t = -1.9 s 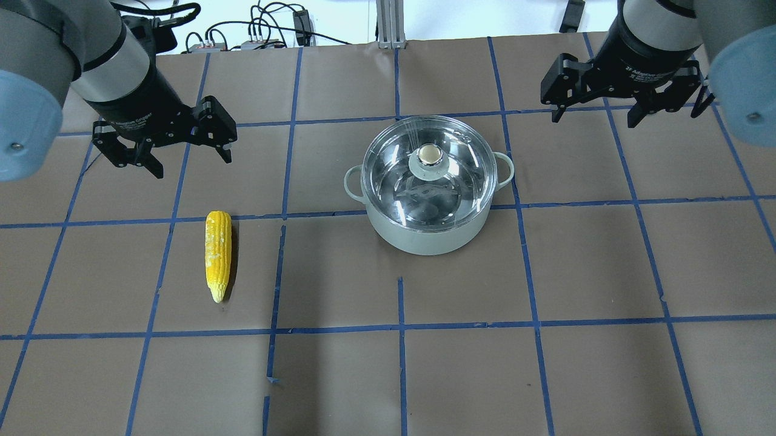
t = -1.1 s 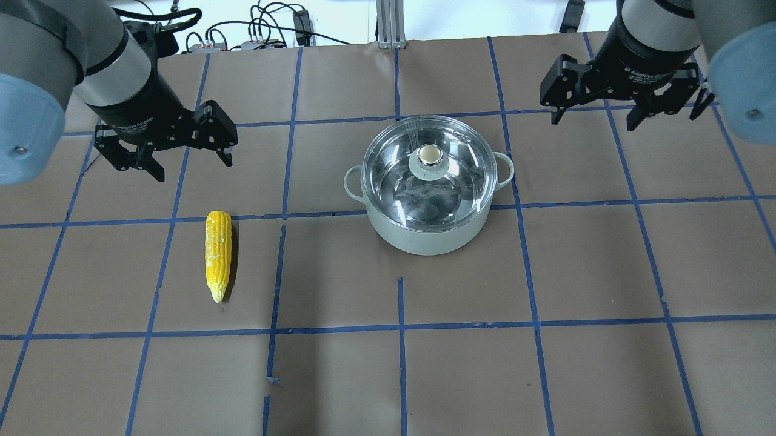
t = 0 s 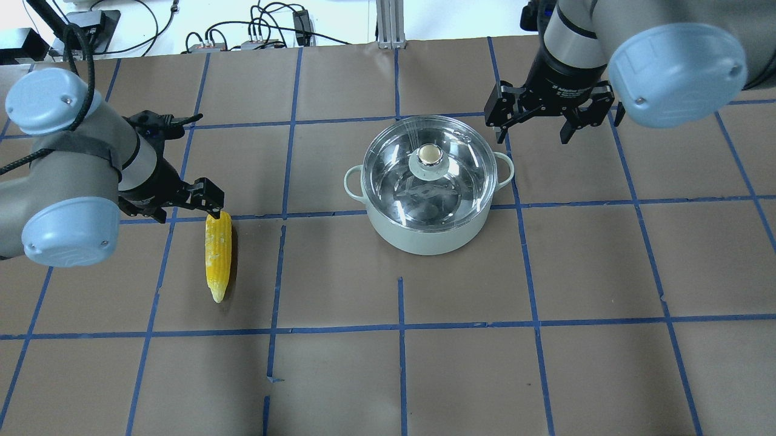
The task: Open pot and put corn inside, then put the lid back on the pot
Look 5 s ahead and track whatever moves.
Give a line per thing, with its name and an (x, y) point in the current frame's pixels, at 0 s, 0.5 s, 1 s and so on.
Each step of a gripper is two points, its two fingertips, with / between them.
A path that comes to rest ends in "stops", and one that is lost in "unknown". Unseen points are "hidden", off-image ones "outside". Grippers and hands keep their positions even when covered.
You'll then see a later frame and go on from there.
yellow corn cob: (218, 256) (218, 256) (218, 256) (218, 255) (215, 251) (207, 242) (197, 228) (195, 214) (199, 200) (203, 192) (206, 190)
robot's left gripper: (165, 228)/(213, 224) (175, 242)/(221, 236) (185, 242)/(229, 234) (191, 243)/(232, 236) (207, 238)/(225, 235) (201, 226)/(213, 224) (192, 214)/(204, 212) (191, 193)/(203, 191) (196, 177)/(208, 174) (197, 174)/(209, 171) (202, 170)/(215, 167)
robot's right gripper: (492, 142)/(550, 140) (448, 150)/(503, 144) (420, 148)/(473, 145) (403, 153)/(455, 152) (406, 154)/(455, 152) (408, 149)/(453, 146) (409, 149)/(451, 146) (413, 151)/(448, 149) (419, 153)/(447, 151) (421, 151)/(446, 149) (423, 139)/(449, 137)

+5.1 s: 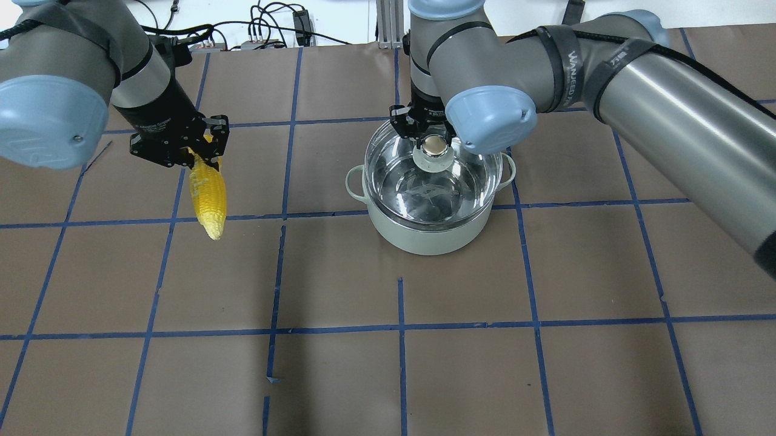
yellow corn cob: (207, 190) (256, 161) (343, 147) (403, 143) (420, 148) (421, 156) (423, 162) (428, 182) (436, 183) stops
glass pot lid: (433, 167) (488, 133) (534, 147) (540, 158) (540, 158) (544, 164) (548, 172) (549, 178) (550, 186) (522, 183) (472, 178)
robot's left gripper: (204, 167)/(217, 164) (242, 143)/(256, 139) (325, 130)/(338, 126) (392, 121)/(404, 118) (410, 124)/(421, 123) (415, 133)/(426, 132) (412, 137)/(428, 136) (394, 137)/(442, 132) (361, 139)/(410, 138) (251, 161)/(304, 156) (182, 161)/(239, 152)
robot's right gripper: (428, 131)/(455, 129) (469, 101)/(499, 97) (515, 117)/(547, 112) (521, 130)/(554, 125) (520, 125)/(553, 118) (527, 138)/(560, 131) (531, 141)/(564, 134) (531, 152)/(564, 145) (531, 156)/(564, 149) (516, 154)/(548, 147) (455, 152)/(484, 147)

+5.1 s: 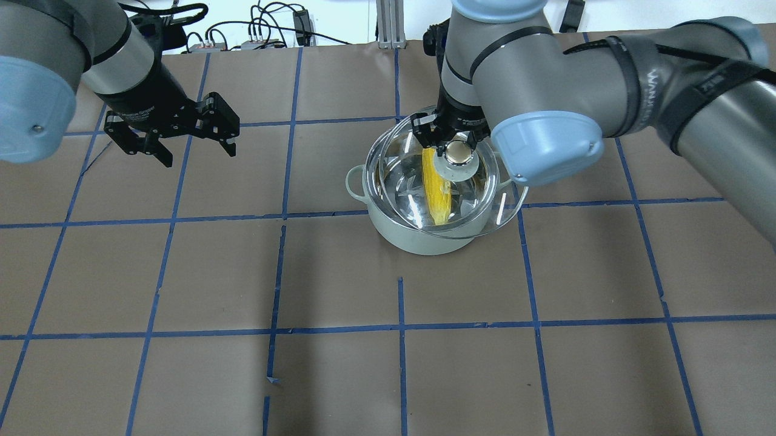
glass pot lid: (453, 176) (438, 164) (435, 160) (434, 167) stops
robot's left gripper: (173, 161)/(231, 151) (167, 161)/(226, 151) (173, 167)/(233, 157) (181, 170)/(240, 162) (184, 171)/(242, 162) stops
robot's right gripper: (442, 150)/(470, 146) (425, 139)/(451, 135) (424, 137)/(449, 133) (423, 145)/(448, 141) (420, 152)/(445, 148) (421, 157)/(446, 152) (420, 152)/(445, 148) (420, 152)/(444, 148) (418, 145)/(442, 140) (409, 145)/(452, 136) (429, 122)/(479, 115)

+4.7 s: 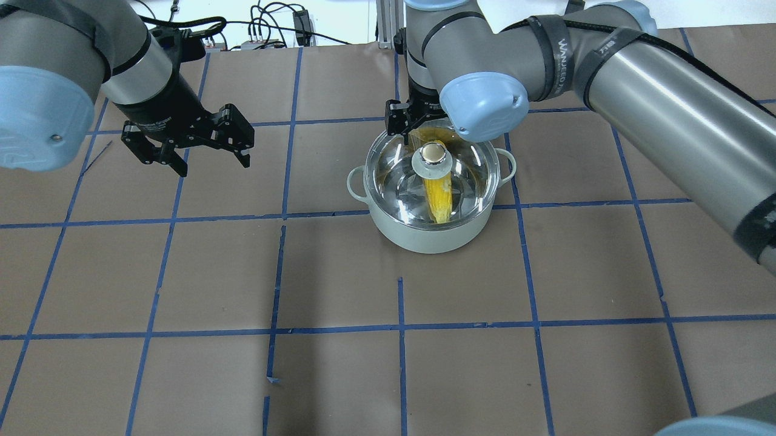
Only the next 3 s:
robot's left gripper: (188, 171)/(245, 162) (187, 172)/(244, 163) (179, 161)/(238, 152) (176, 161)/(235, 151) (177, 163)/(236, 154) stops
robot's right gripper: (409, 140)/(458, 131) (459, 105)/(512, 102) (547, 108)/(610, 113) (567, 140)/(638, 147) (561, 140)/(630, 147) (557, 129)/(624, 135) (553, 108)/(619, 113)

